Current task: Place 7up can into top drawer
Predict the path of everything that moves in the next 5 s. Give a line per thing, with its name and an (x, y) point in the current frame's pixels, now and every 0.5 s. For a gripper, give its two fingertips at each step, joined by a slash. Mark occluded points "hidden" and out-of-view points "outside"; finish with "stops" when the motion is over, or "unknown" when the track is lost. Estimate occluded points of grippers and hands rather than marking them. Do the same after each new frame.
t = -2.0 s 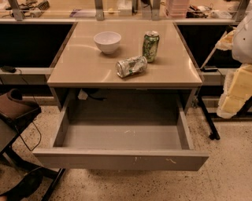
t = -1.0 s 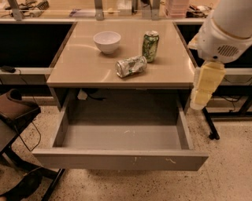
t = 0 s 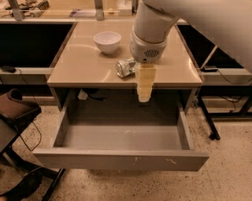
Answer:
robot gripper: (144, 100)/(136, 46) (132, 93)/(121, 41) (137, 91)/(128, 40) (148, 79)/(139, 33) (146, 69)/(135, 29) (137, 64)/(127, 26) (134, 70)/(125, 34) (131, 77)/(123, 40) (130, 78)/(122, 42) (127, 76)/(121, 50) (124, 71)/(120, 57)

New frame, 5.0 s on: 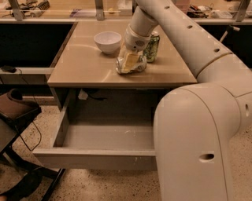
crushed silver 7up can: (131, 65) (135, 57) (138, 49) (140, 57) (149, 89) (153, 96) (156, 104) (158, 113) (162, 124) (162, 132) (152, 134)
robot gripper: (124, 71)/(120, 57) (126, 63)/(123, 49) (128, 55)/(125, 40) (127, 63)/(126, 47) (139, 93)/(137, 78) (144, 100)/(141, 86) (149, 107)/(146, 93) (150, 116)/(147, 103) (154, 127)/(152, 115) (154, 134)/(151, 124) (144, 136)/(142, 126)

